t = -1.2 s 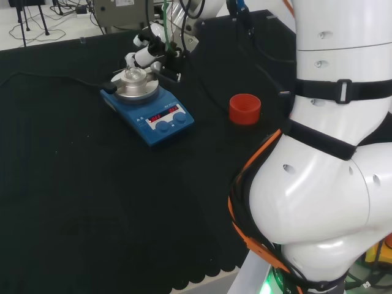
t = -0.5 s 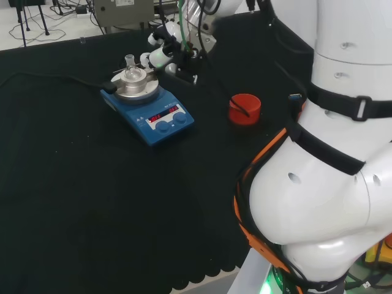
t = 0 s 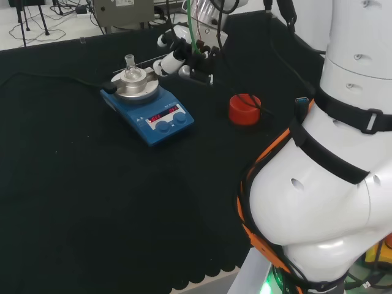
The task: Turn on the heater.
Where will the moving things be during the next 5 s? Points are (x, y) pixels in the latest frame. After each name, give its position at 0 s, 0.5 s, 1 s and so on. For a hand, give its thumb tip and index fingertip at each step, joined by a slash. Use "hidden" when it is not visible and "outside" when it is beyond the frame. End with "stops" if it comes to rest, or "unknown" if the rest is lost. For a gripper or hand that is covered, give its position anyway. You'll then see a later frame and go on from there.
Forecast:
five-fingered robot hand: (158, 69)/(161, 43) (171, 85)/(169, 62) (180, 96)/(171, 77) (180, 106)/(168, 91) (178, 115)/(164, 103) (175, 121)/(162, 112) (173, 128)/(159, 121) (174, 130)/(160, 122) (174, 131)/(160, 124) (176, 131)/(161, 124) (178, 131)/(163, 122)

